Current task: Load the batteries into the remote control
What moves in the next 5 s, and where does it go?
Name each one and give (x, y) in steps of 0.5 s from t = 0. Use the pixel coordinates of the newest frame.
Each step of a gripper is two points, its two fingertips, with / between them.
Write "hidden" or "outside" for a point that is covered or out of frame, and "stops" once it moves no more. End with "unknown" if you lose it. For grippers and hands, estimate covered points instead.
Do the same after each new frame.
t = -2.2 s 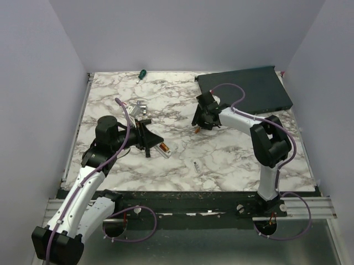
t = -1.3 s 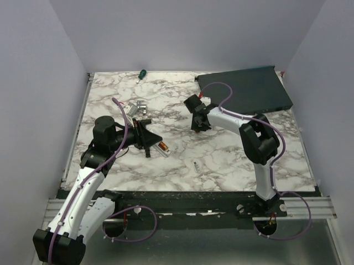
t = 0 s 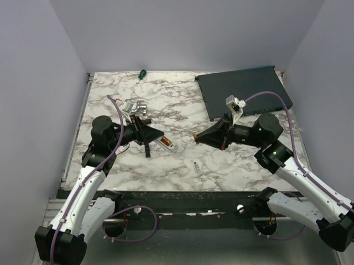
white remote control: (163, 141) (163, 141) (165, 140) (171, 141) (180, 144) (184, 145) (188, 145) stops
orange battery: (196, 137) (203, 161) (204, 165) (202, 149) (198, 130) (194, 139) (191, 145) (191, 146) (191, 146) hidden (193, 145)
orange battery: (166, 141) (167, 141) (169, 141) (175, 143) (184, 146) (188, 147) (191, 147) (191, 147) (191, 147) hidden (192, 147)
robot's left gripper: (162, 131)/(163, 131) (163, 130)/(164, 131) (164, 131)/(165, 132) (170, 135)/(171, 136) (178, 136)/(178, 135) (185, 137)/(186, 136) stops
robot's right gripper: (196, 138)/(196, 138) (203, 160)/(203, 159) (206, 168)/(206, 167) (203, 149)/(203, 148) (198, 136)/(198, 136) (193, 150)/(194, 150) (192, 146)/(192, 146) (192, 148)/(192, 148) (191, 149)/(192, 147) (189, 150)/(192, 145) (195, 142)/(199, 137)

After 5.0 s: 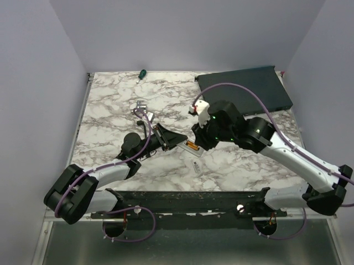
robot's right gripper: (195, 143)/(199, 138) (203, 145)/(203, 145) (198, 147)/(198, 147) (197, 149)/(197, 149) (197, 150)/(197, 150) (196, 150)/(196, 150) (194, 149)/(194, 149) (193, 149)/(193, 149) (198, 149)/(198, 149) stops

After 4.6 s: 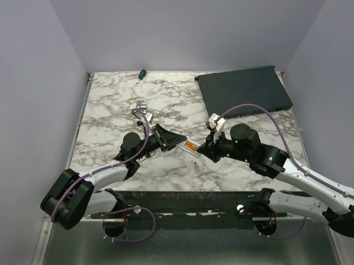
white remote control: (187, 145) (187, 145) (187, 145) (186, 144) (185, 144) (187, 145) (189, 145) (175, 149) (166, 151) stops
orange battery: (191, 145) (191, 145) (191, 145) (191, 145) (190, 144) (191, 145) (193, 146) (180, 150) (170, 152) stops
orange battery: (190, 147) (190, 147) (190, 147) (189, 146) (189, 146) (190, 147) (192, 147) (179, 151) (169, 153) stops
robot's left gripper: (186, 137)/(186, 136) (186, 137)/(186, 136) (186, 137)/(186, 136) (185, 137)/(185, 136) (185, 136)/(185, 135) (185, 138)/(186, 137) (187, 137)/(188, 136) (171, 143)/(172, 142) (164, 145)/(165, 144) stops
robot's right gripper: (197, 149)/(197, 149) (196, 149)/(196, 149) (195, 148)/(195, 148) (193, 148)/(193, 148) (192, 148)/(192, 148) (187, 146)/(187, 146) (199, 135)/(205, 130) (204, 144)/(219, 141) (198, 167)/(211, 163) (195, 170)/(207, 166) (195, 172)/(205, 167)

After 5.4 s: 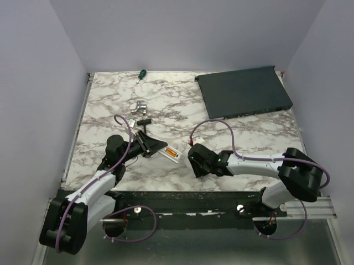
white remote control: (168, 151) (168, 151) (168, 151) (169, 147) (176, 150) (180, 152) stops
orange battery: (172, 151) (172, 152) (172, 151) (173, 147) (181, 151) (185, 153) hidden hidden hidden hidden hidden
orange battery: (171, 153) (171, 153) (171, 153) (172, 149) (180, 153) (184, 155) (184, 155) hidden hidden (186, 155) (186, 155)
white battery cover: hidden hidden hidden (195, 141) (190, 147) (185, 152) stops
robot's left gripper: (166, 144)/(167, 143) (166, 144)/(167, 143) (166, 144)/(167, 143) (167, 139)/(168, 138) (178, 144)/(179, 143) (181, 143)/(182, 142) (182, 144)/(182, 143) stops
robot's right gripper: (195, 171)/(202, 168) (194, 171)/(200, 168) (196, 170)/(200, 168) (200, 152)/(204, 149) (195, 154)/(198, 150) (191, 161)/(194, 157) (190, 160)/(192, 156) stops

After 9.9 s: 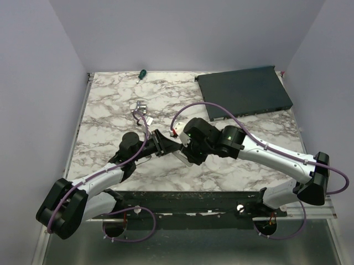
robot's right gripper: (190, 159)/(192, 155) (191, 159)/(193, 155) (191, 160)/(193, 156) (190, 159)/(192, 155) (191, 159)/(193, 155) (190, 159)/(193, 155) (190, 159)/(192, 155) (190, 159)/(192, 155) (186, 158)/(191, 150) (183, 158)/(190, 146) (189, 147)/(204, 139)

